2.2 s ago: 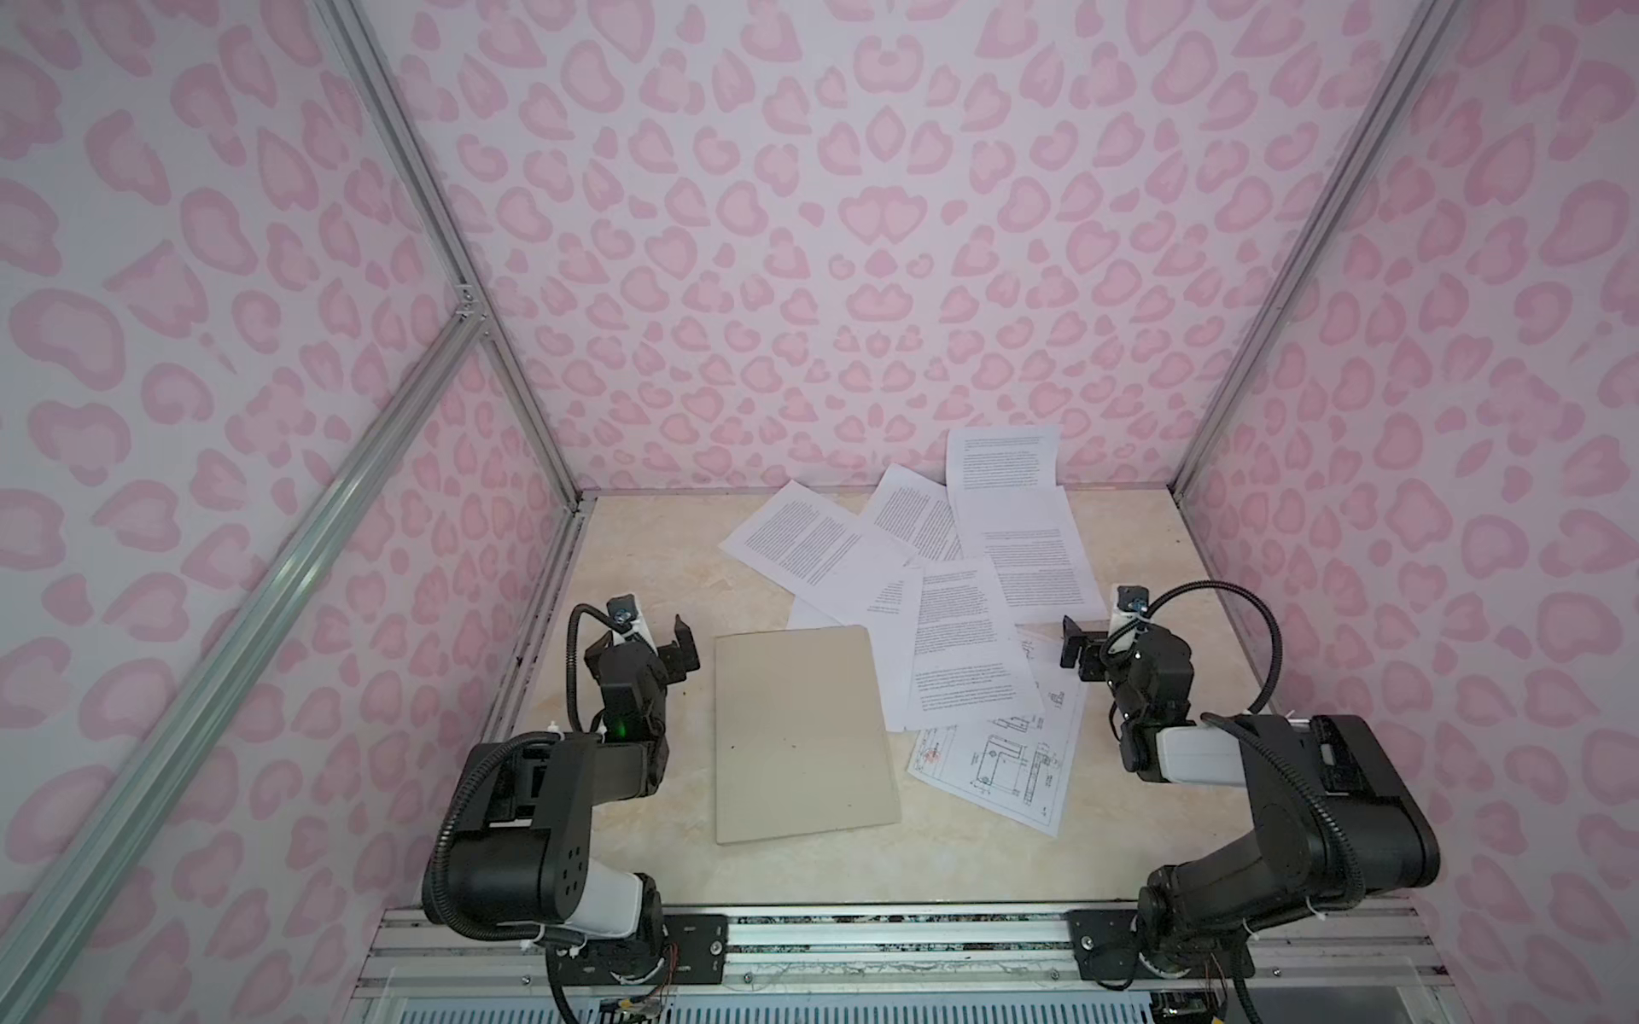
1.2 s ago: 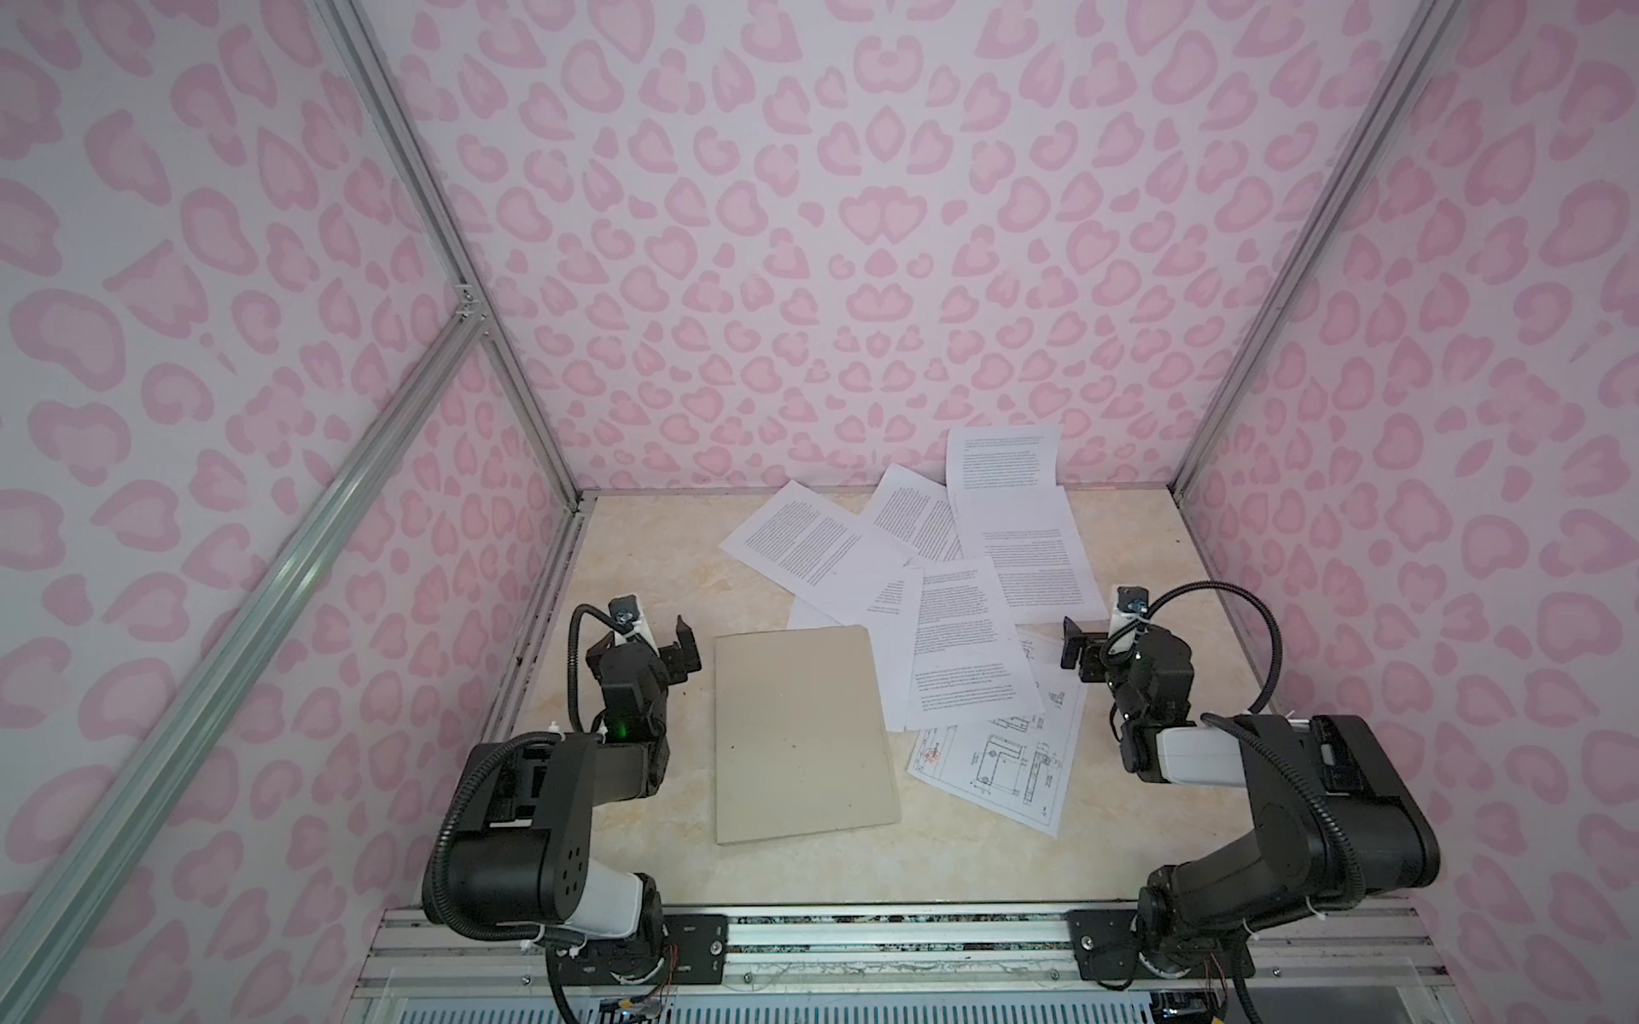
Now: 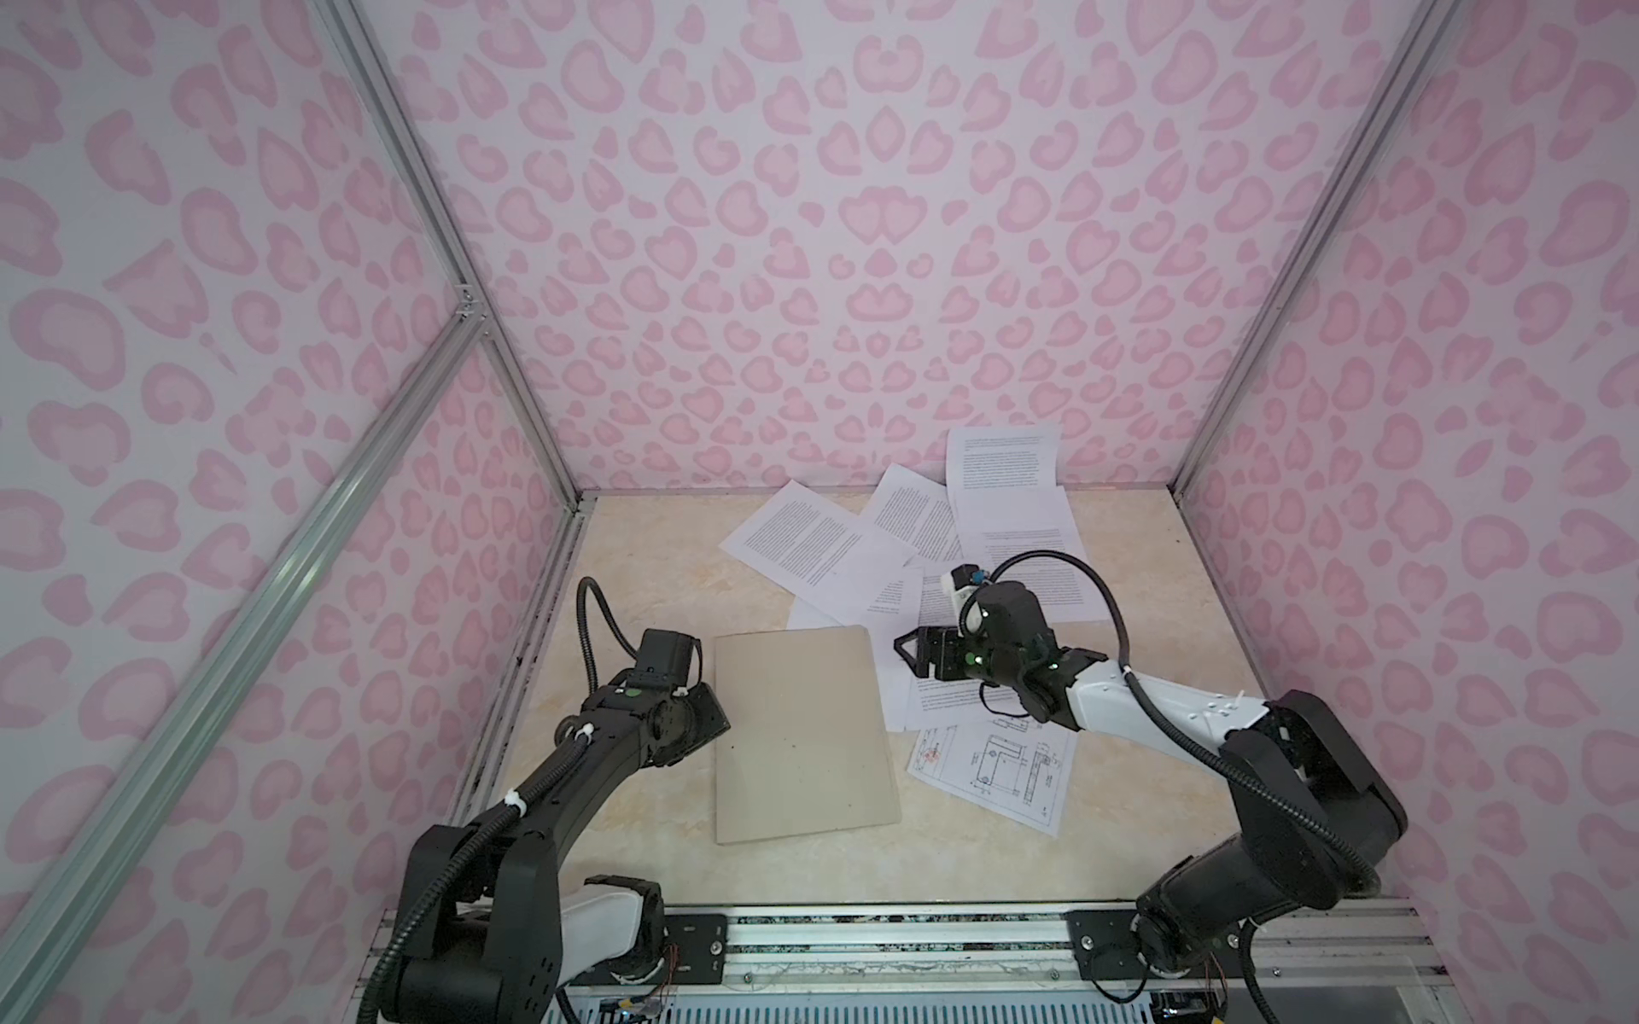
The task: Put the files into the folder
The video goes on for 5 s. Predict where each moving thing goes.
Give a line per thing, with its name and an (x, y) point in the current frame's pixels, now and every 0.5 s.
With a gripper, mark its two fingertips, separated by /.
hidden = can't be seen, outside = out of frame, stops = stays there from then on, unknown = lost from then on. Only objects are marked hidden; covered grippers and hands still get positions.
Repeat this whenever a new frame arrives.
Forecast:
robot's right gripper: (895, 644)/(936, 643) (857, 689)/(891, 685) (845, 699)/(877, 695) (837, 696)/(868, 690) (838, 692)/(872, 686) (833, 695)/(869, 688) (822, 698)/(861, 696) (822, 672)/(859, 680) (849, 729)/(893, 731) (852, 722)/(898, 720) (841, 756)/(885, 756)

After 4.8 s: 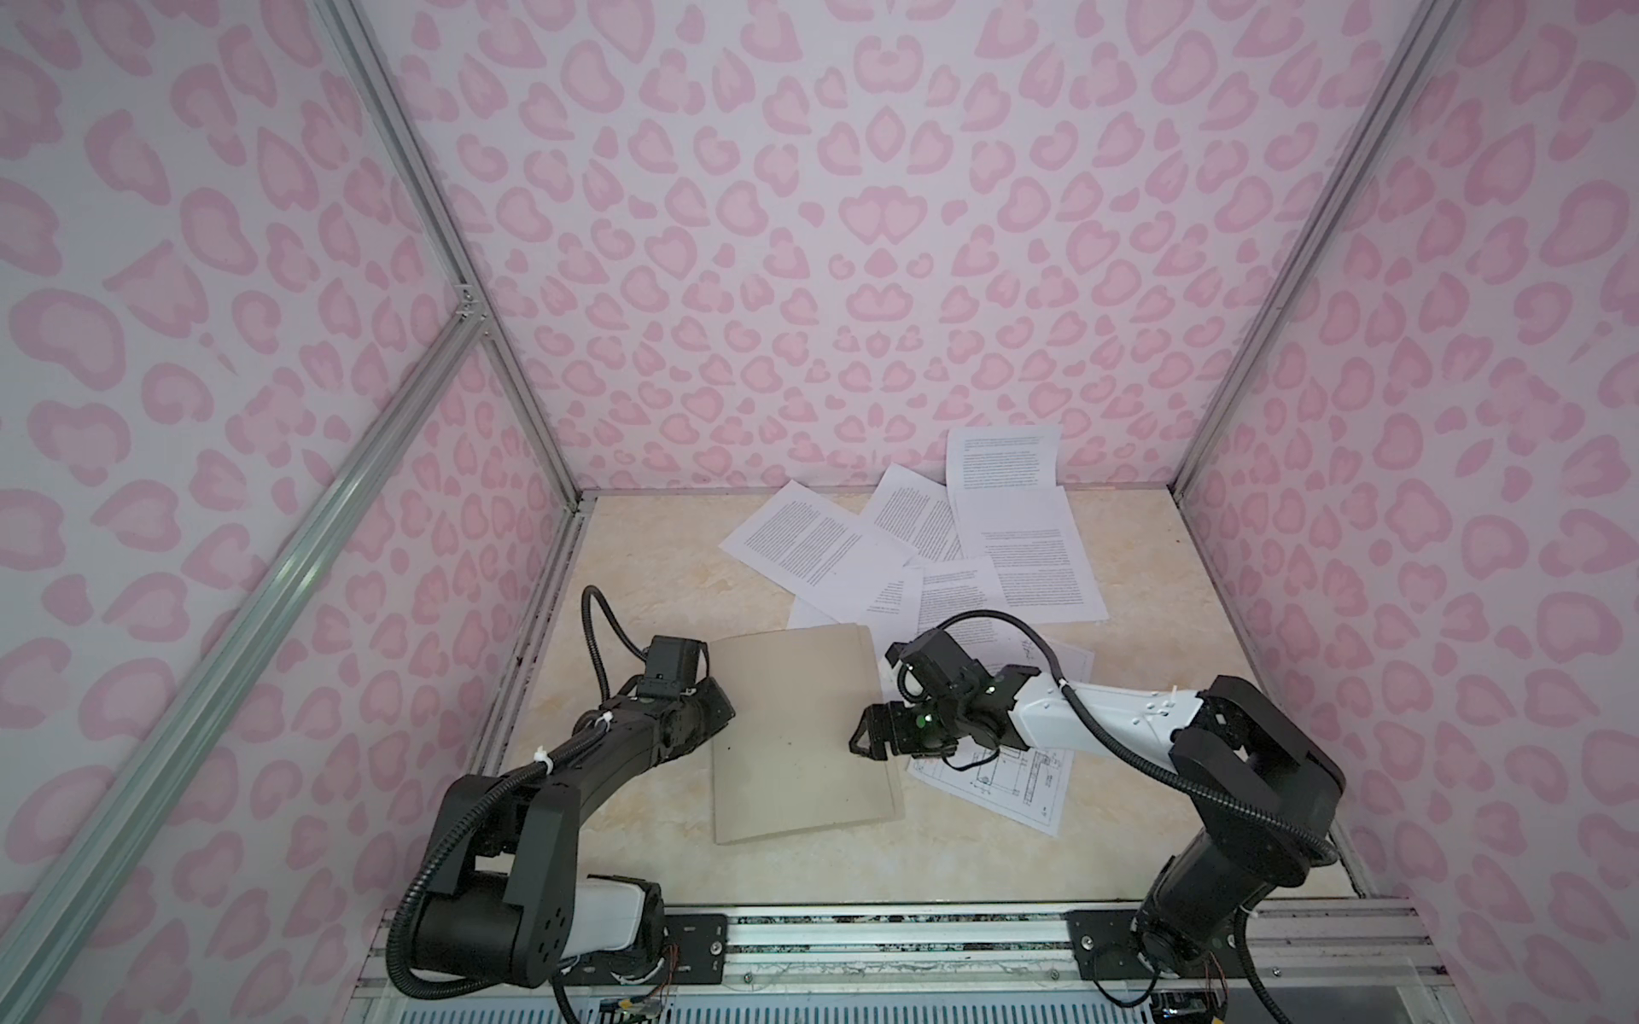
beige folder: (804, 730) (804, 729) (804, 725) (804, 717) (770, 727) (728, 746) (727, 748) (754, 736) (806, 720) stops
sheet with short text: (871, 632) (871, 632) (871, 632) (871, 632) (871, 632) (871, 632) (871, 632) (892, 625) (932, 617) stops
printed text sheet: (807, 545) (807, 545) (807, 545) (807, 545) (807, 545) (807, 545) (807, 545) (823, 548) (858, 548) stops
printed text sheet: (966, 643) (966, 643) (966, 643) (966, 643) (966, 643) (966, 643) (966, 643) (975, 640) (1007, 630) stops
technical drawing sheet: (1004, 732) (1004, 732) (1004, 732) (1004, 732) (1004, 732) (1004, 732) (1004, 732) (1006, 730) (1047, 704) stops
robot's left gripper: (712, 722)/(721, 716) (712, 722)/(721, 716) (712, 722)/(721, 716) (695, 676)/(749, 642) (567, 536)/(638, 494) (604, 607)/(661, 561) (671, 752)/(721, 706) (753, 725)/(805, 698) (800, 714)/(854, 689) (738, 743)/(790, 711) (735, 755)/(786, 724)
robot's right gripper: (850, 747)/(895, 746) (838, 752)/(881, 755) (825, 721)/(860, 736) (805, 668)/(835, 679) (652, 670)/(685, 663) (673, 674)/(709, 670) (785, 710)/(823, 705) (862, 668)/(892, 678) (881, 662)/(916, 667) (828, 723)/(847, 722) (817, 728)/(829, 726)

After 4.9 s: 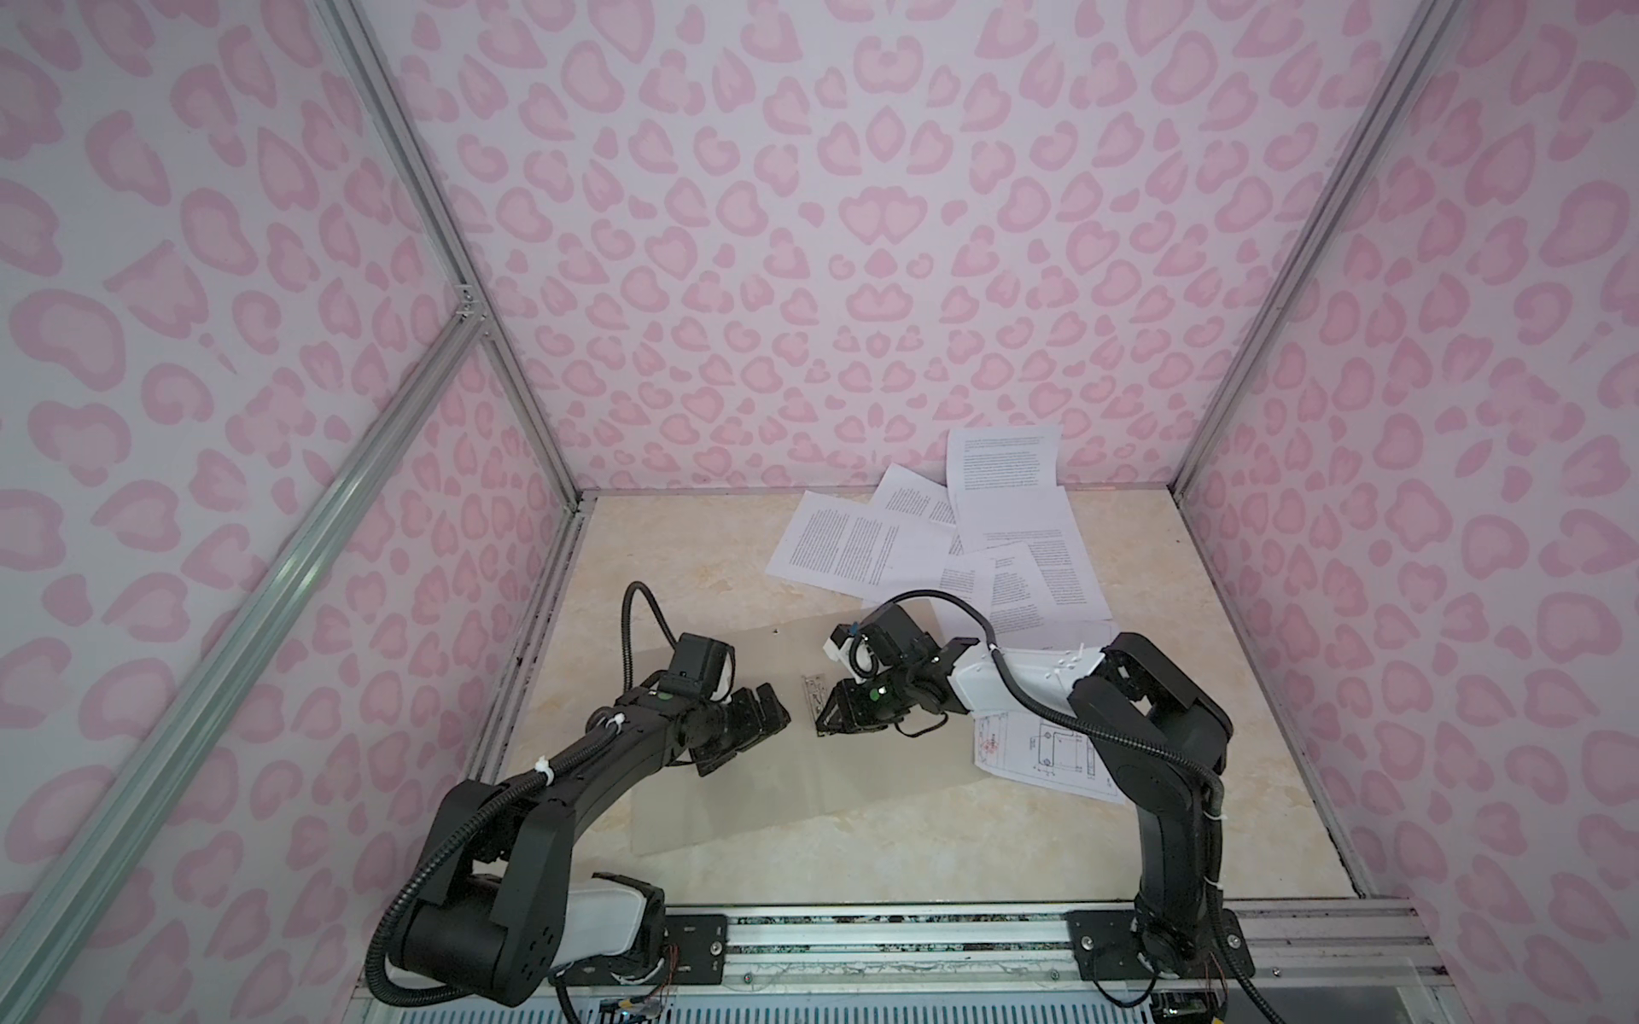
robot's left gripper: (734, 757)/(786, 725) (738, 748)/(788, 718) (741, 742)/(791, 712) (747, 738)/(795, 707) (754, 731)/(800, 699) (760, 722)/(804, 689) (762, 719)/(805, 686) (763, 719)/(806, 686) (763, 718)/(806, 685) (762, 717)/(806, 684) (770, 739)/(824, 711)
robot's right gripper: (817, 726)/(829, 725) (815, 732)/(823, 732) (829, 733)/(830, 734) (822, 716)/(823, 716) (833, 722)/(835, 722) (838, 719)/(840, 719) (843, 698)/(844, 698) (825, 690)/(848, 697) (833, 713)/(834, 713) (807, 588)/(815, 592) (893, 661)/(908, 664)

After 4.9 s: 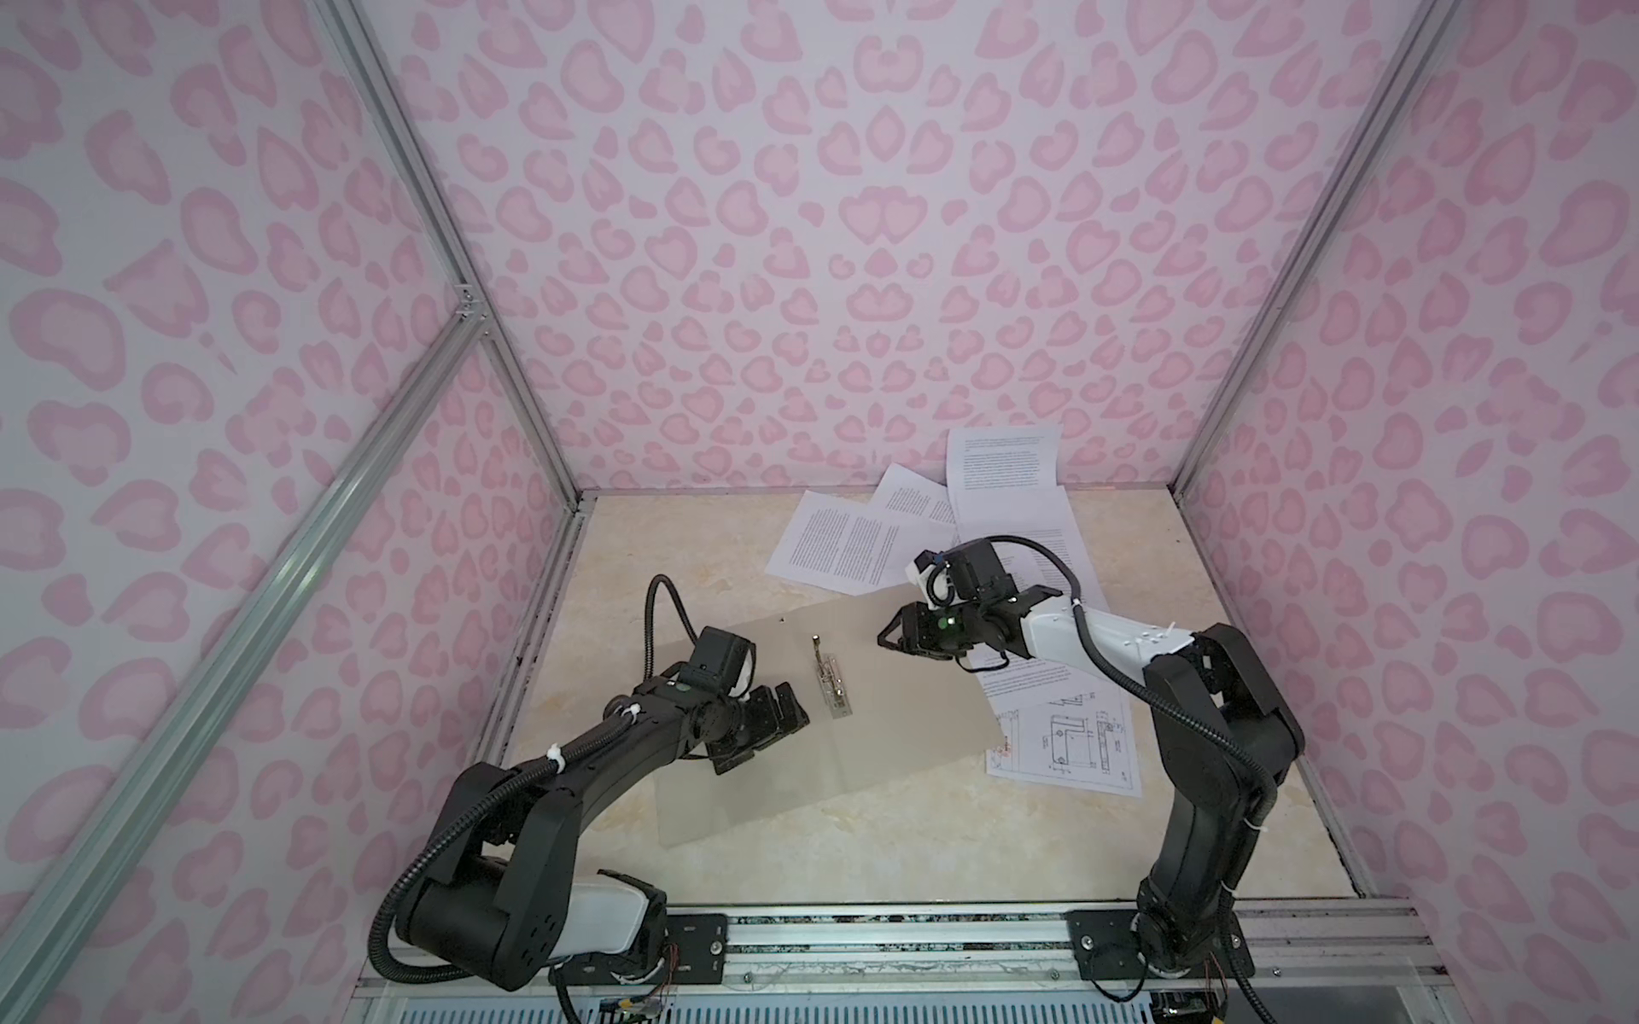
beige folder: (822, 707) (822, 707) (813, 707) (791, 711) stops
robot's left gripper: (756, 750)/(809, 720) (785, 734)/(838, 706) (761, 752)/(810, 716) (713, 740)/(765, 701) (835, 642)/(893, 629) (899, 640)/(949, 623) (903, 649)/(950, 631) (904, 648)/(950, 629) (905, 647)/(949, 626) (907, 637)/(953, 616) (870, 578)/(924, 579)
robot's right gripper: (880, 642)/(899, 645) (937, 683)/(963, 688) (995, 636)/(1032, 653) (979, 576)/(1010, 590) (966, 554)/(996, 565) (957, 558)/(979, 571) (953, 577)/(970, 593) (944, 606)/(959, 618) (955, 612)/(960, 617) (970, 585)/(971, 586) (983, 536)/(984, 537)

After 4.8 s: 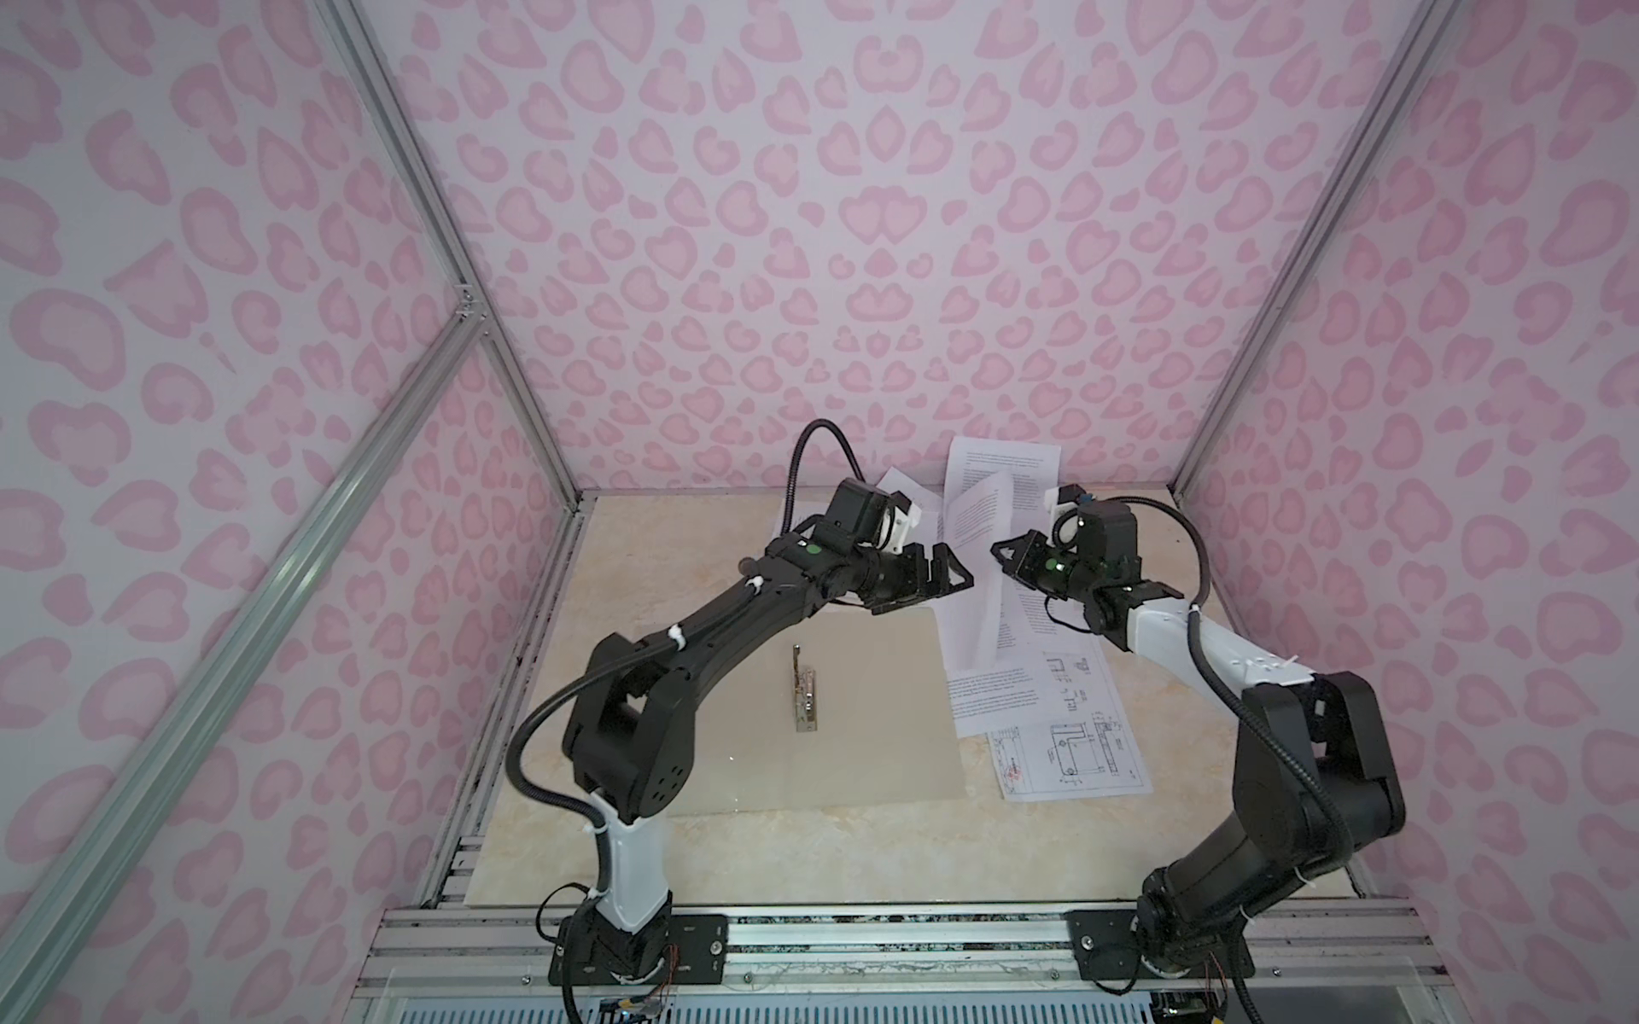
sheet with short text: (960, 576) (928, 623) (896, 670) (880, 692) stops
robot's left gripper: (922, 593)/(971, 579) (758, 654)/(822, 667) (668, 699)/(739, 700) (674, 705)/(744, 708) (709, 712)/(775, 724) (715, 711)/(780, 726) (715, 711)/(780, 725) (772, 710)/(832, 719) (875, 687)/(933, 693) stops
robot's right gripper: (993, 546)/(994, 547) (931, 560)/(932, 560) (938, 608)/(939, 609) (922, 667)/(922, 667) (916, 661)/(917, 662) (913, 664)/(914, 664) (929, 648)/(960, 665) (1004, 601)/(1043, 621) (1058, 526)/(1088, 553) (1064, 459)/(1079, 481) (1058, 459)/(1069, 482)

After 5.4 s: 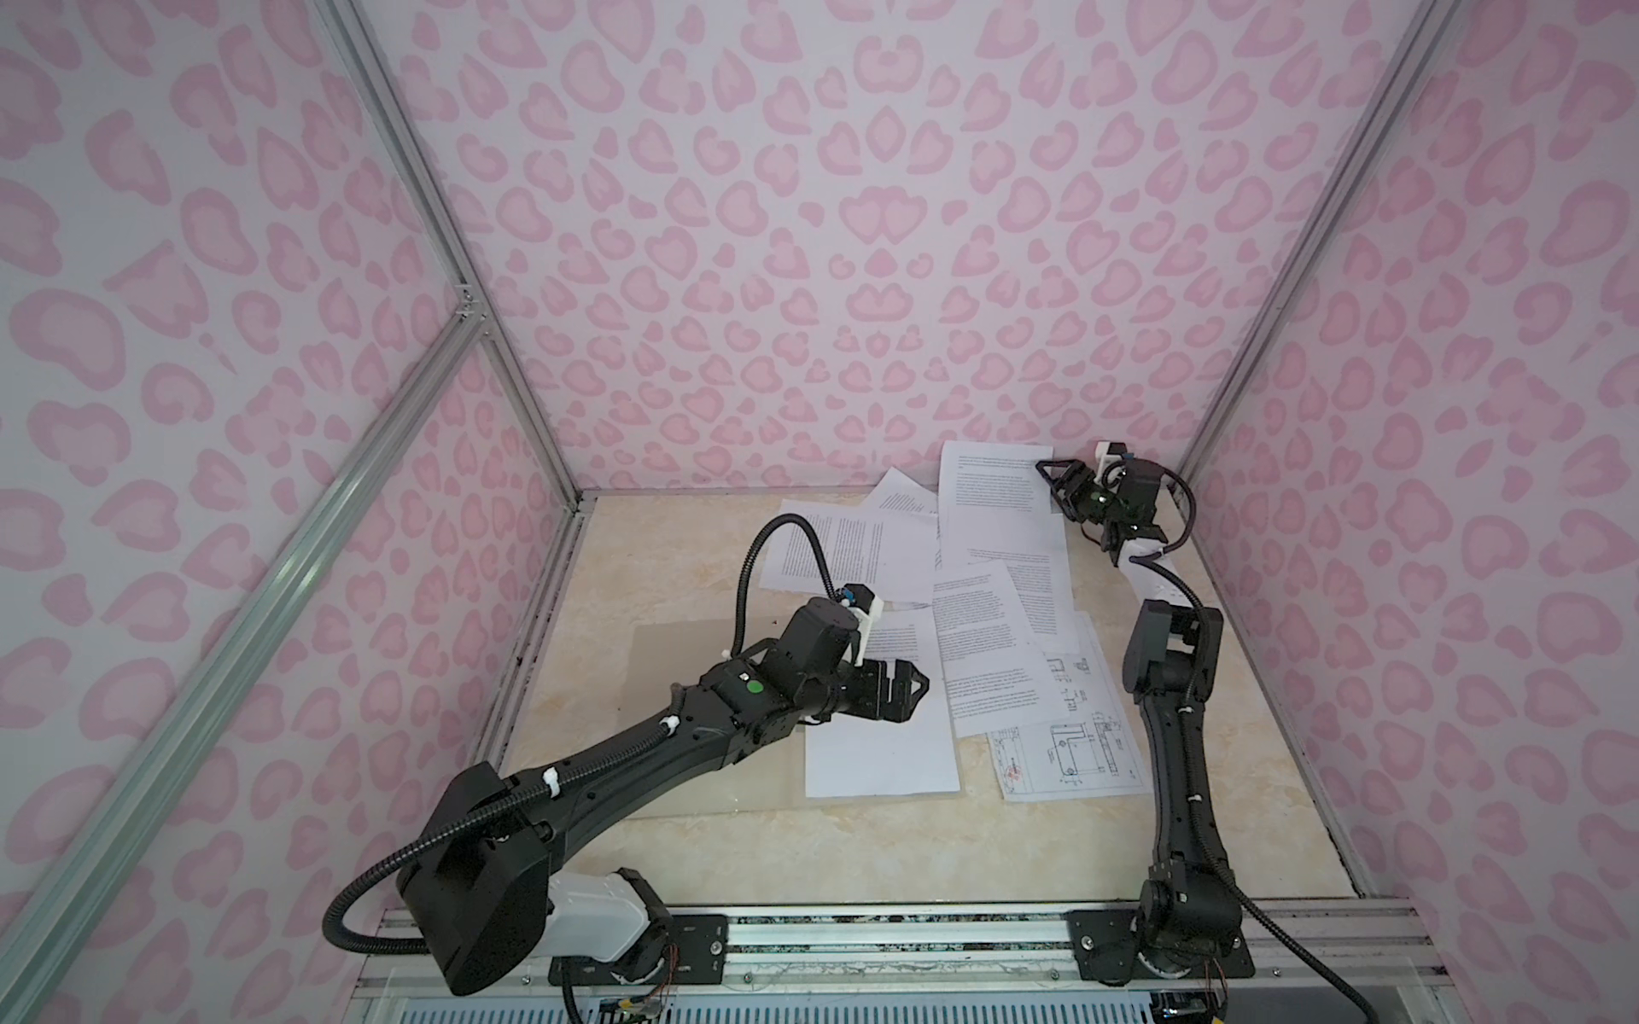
printed text sheet: (996, 499) (984, 504) (973, 512) (973, 512) (973, 514) (976, 525) (986, 539) (999, 545) (996, 543) stops
robot's left gripper: (868, 674)/(928, 685) (861, 677)/(921, 688) (852, 683)/(911, 694) (843, 688)/(903, 699) (842, 690)/(901, 700) (851, 683)/(912, 694) (888, 688)/(945, 698) (930, 676)/(982, 685) (993, 663)/(1021, 665) (986, 678)/(1012, 679) (988, 678)/(1013, 679)
robot's right gripper: (1037, 464)/(1046, 483) (1033, 465)/(1033, 472) (1014, 474)/(1019, 485) (1036, 503)/(1052, 519) (1041, 506)/(1063, 522) (1040, 540)/(1061, 557) (1031, 588)/(1055, 606) (1036, 595)/(1063, 613) (1021, 624)/(1046, 642) (1006, 625)/(1029, 645) (1026, 632)/(1052, 659)

